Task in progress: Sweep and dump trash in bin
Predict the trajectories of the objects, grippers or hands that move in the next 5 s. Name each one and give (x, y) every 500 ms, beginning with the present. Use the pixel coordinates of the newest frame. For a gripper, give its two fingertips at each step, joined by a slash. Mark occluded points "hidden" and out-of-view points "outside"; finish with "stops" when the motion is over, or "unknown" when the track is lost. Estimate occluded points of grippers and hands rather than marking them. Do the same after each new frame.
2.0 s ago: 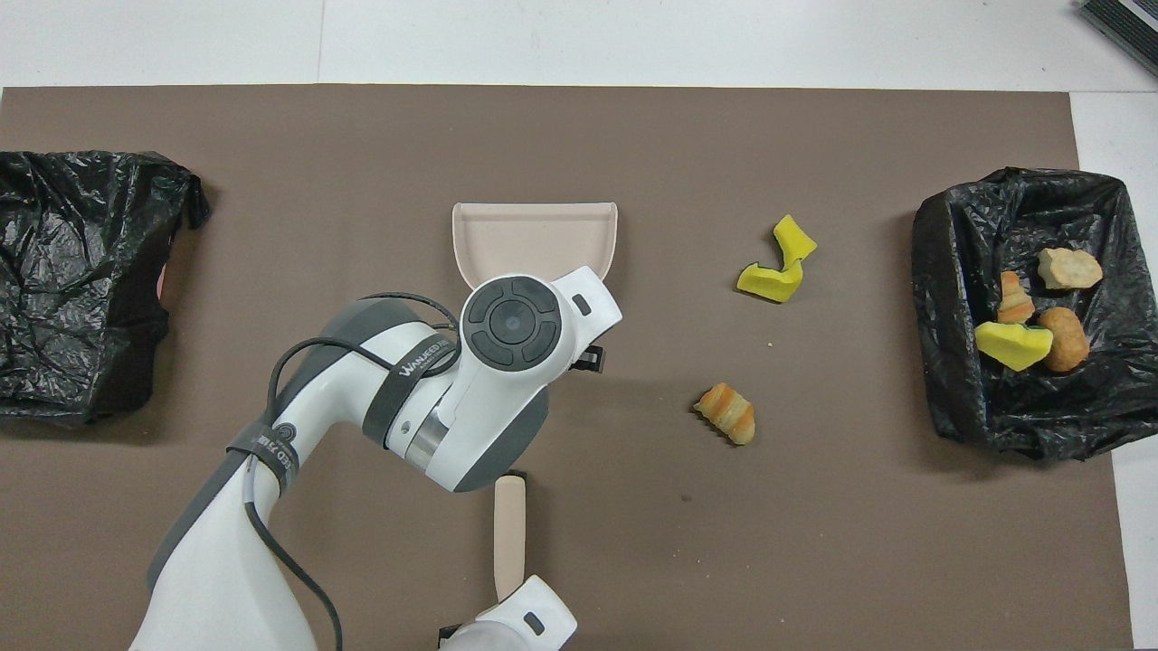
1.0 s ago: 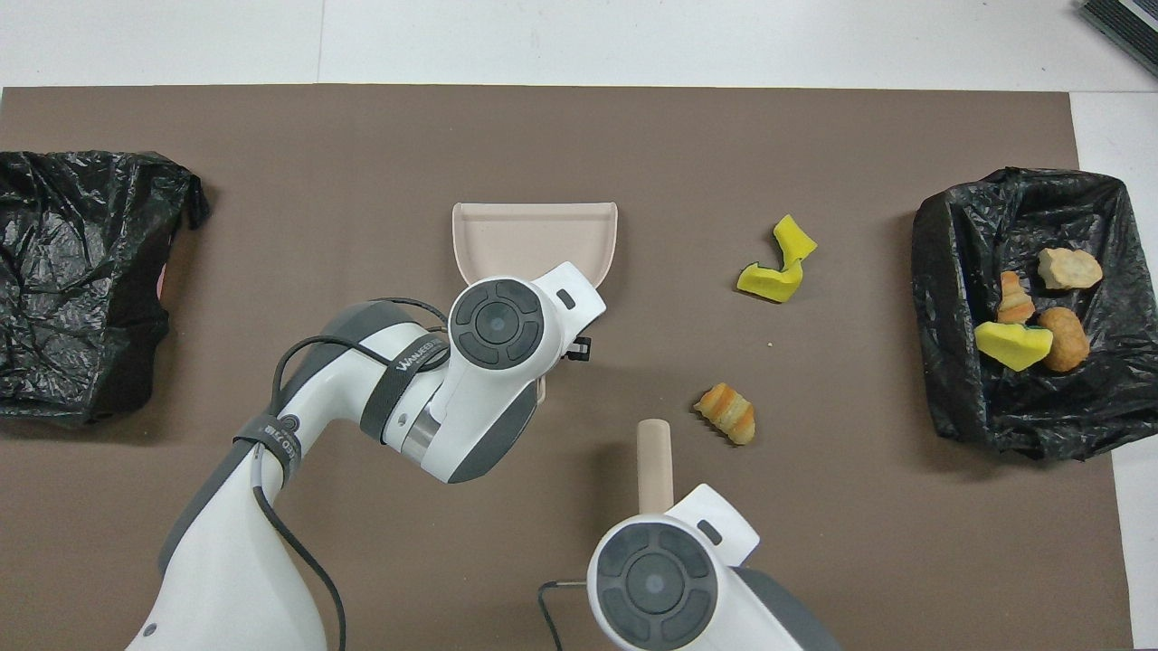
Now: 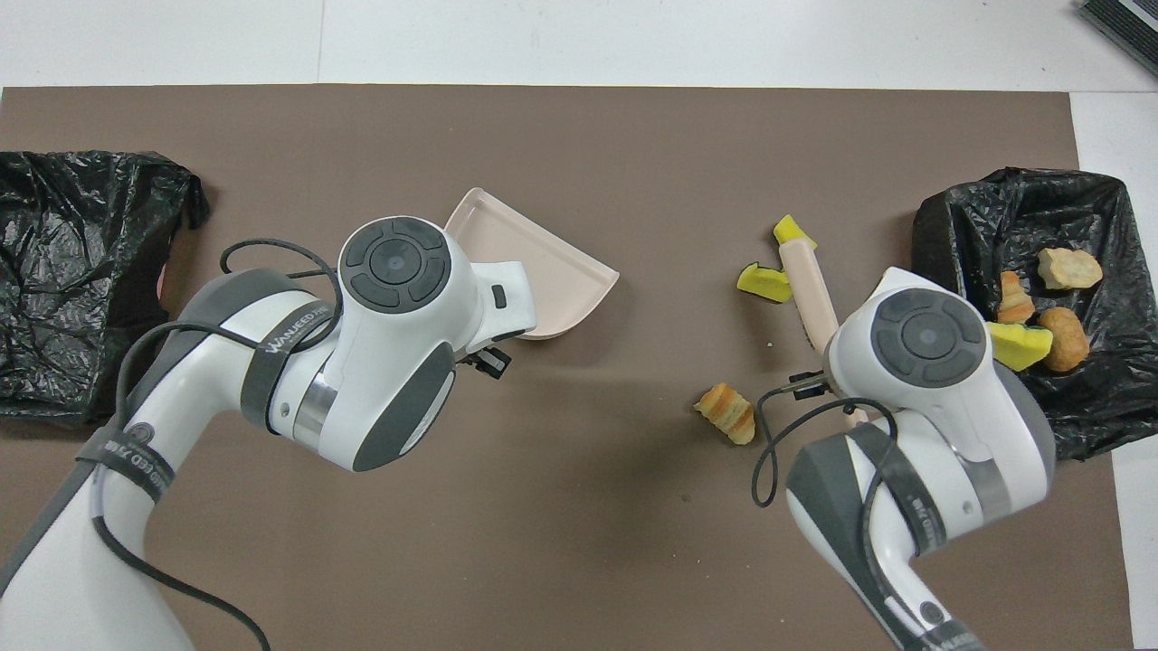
beige dustpan: (519, 293) (523, 341) (545, 387) (552, 405) (551, 404) (552, 405) (562, 416) (573, 431) (566, 432) (548, 422) (484, 373)
beige hand brush: (834, 358) (869, 323) (829, 332) (745, 375) (660, 433) (692, 440) (776, 438) (789, 456) (698, 476) (706, 470) (707, 456)
small yellow-green sponge piece: (794, 239) (794, 239) (758, 263) (675, 316) (585, 386) (563, 409) (575, 418) (586, 431) (576, 431) (547, 428) (481, 380)
large yellow-green sponge piece: (769, 282) (769, 282) (751, 300) (679, 351) (600, 424) (582, 452) (594, 462) (604, 476) (592, 475) (564, 467) (502, 424)
striped croissant piece: (726, 412) (726, 412) (726, 412) hidden hidden hidden (724, 412) (713, 414) (639, 423) (585, 406) (521, 356)
robot's left gripper: (473, 352)/(451, 339) (464, 395)/(447, 376) (485, 466)/(472, 444) (485, 470)/(473, 448) (484, 468)/(472, 446) (482, 459)/(474, 436) (490, 466)/(482, 443) (502, 478)/(496, 454) (496, 479)/(490, 455) (482, 469)/(477, 446) (411, 413)/(405, 388)
robot's right gripper: (846, 378)/(826, 383) (879, 334)/(861, 339) (845, 343)/(828, 350) (757, 387)/(741, 395) (658, 465)/(642, 472) (709, 462)/(690, 468) (794, 466)/(773, 465) (808, 476)/(789, 478) (686, 507)/(668, 511) (702, 499)/(684, 503) (728, 480)/(709, 484)

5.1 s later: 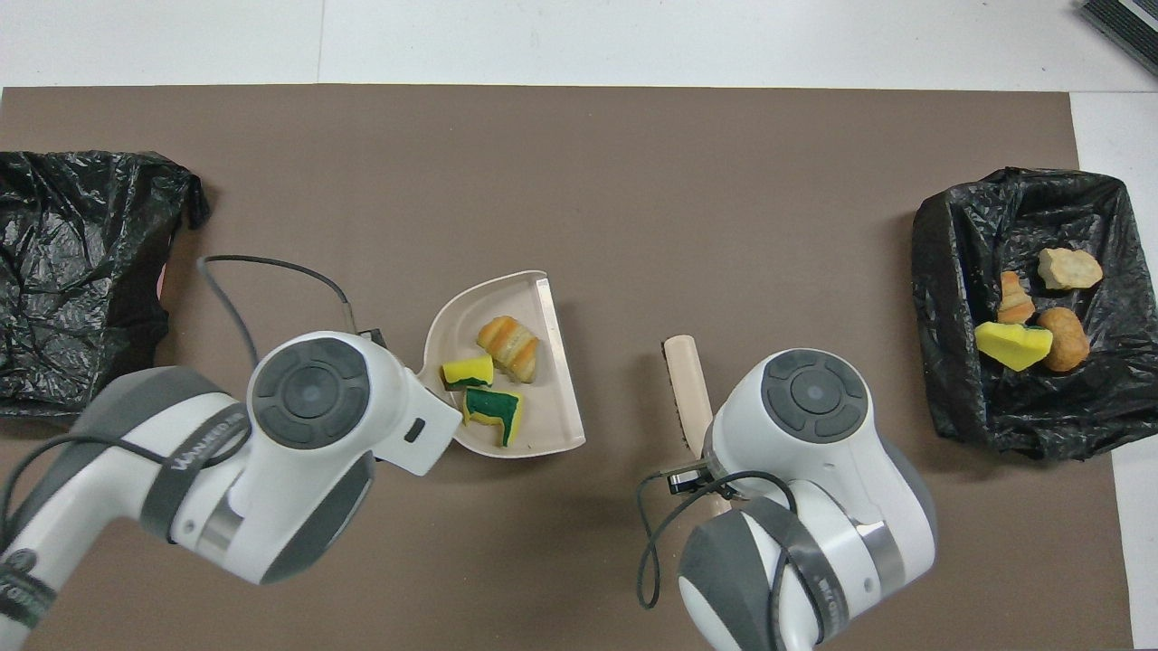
beige dustpan: (472, 363) (296, 289) (119, 240) (14, 239) (0, 253) hidden hidden hidden (36, 244) (181, 236) (356, 248)
beige hand brush: (707, 454) (609, 492) (552, 517) stops
small yellow-green sponge piece: (469, 371) (290, 305) (122, 262) (15, 280) hidden hidden hidden hidden hidden hidden hidden
large yellow-green sponge piece: (490, 416) (326, 349) (183, 304) hidden hidden hidden hidden hidden (13, 347) stops
striped croissant piece: (510, 347) (337, 275) (164, 227) (20, 225) (0, 235) (79, 245) hidden hidden hidden hidden hidden
robot's left gripper: (390, 404)/(385, 379) (202, 348)/(194, 321) outside outside outside outside outside outside outside (86, 297)/(70, 271) (314, 315)/(290, 301)
robot's right gripper: (722, 481)/(703, 485) (627, 520)/(608, 523) (570, 542)/(542, 545) (601, 515)/(526, 518) (704, 435)/(620, 446) (887, 334)/(802, 359) (1058, 293)/(966, 319) (1104, 297)/(1008, 303) (1095, 297)/(998, 304) stops

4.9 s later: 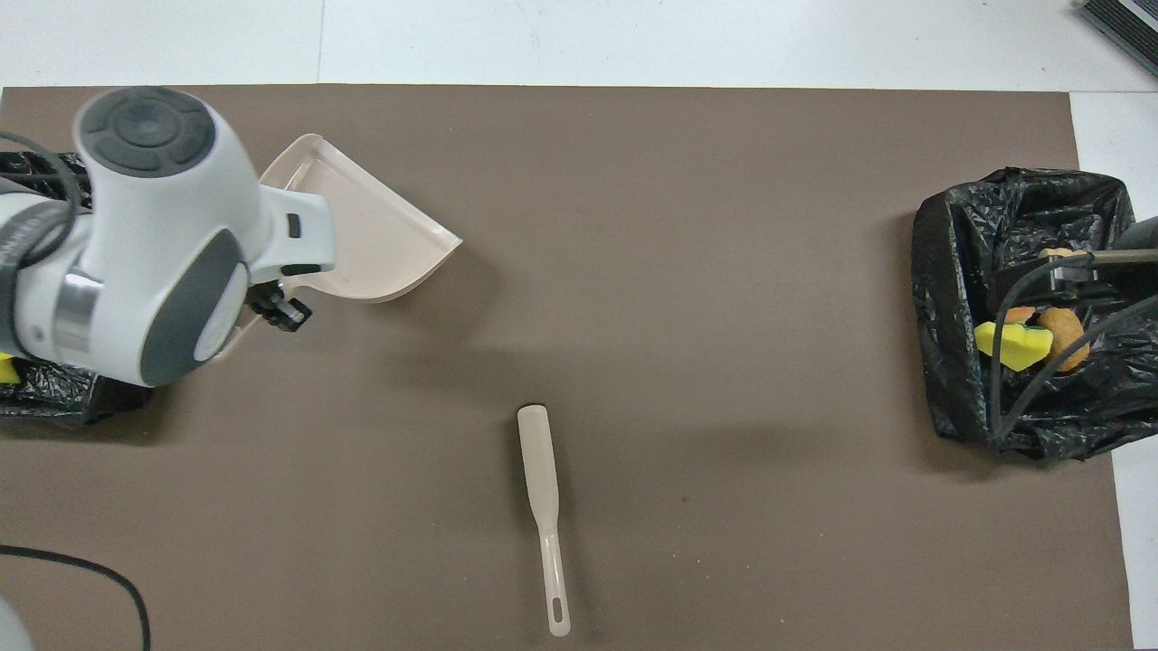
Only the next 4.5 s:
beige dustpan: (338, 246) (461, 259) (518, 273) (531, 279) stops
robot's left gripper: (281, 313)/(258, 297) (440, 321)/(416, 314) (506, 327)/(482, 324) (544, 322)/(521, 321) (550, 313)/(510, 313) (469, 286)/(393, 287) (294, 306)/(203, 295) (119, 318)/(6, 300) (125, 310)/(12, 290) (108, 318)/outside

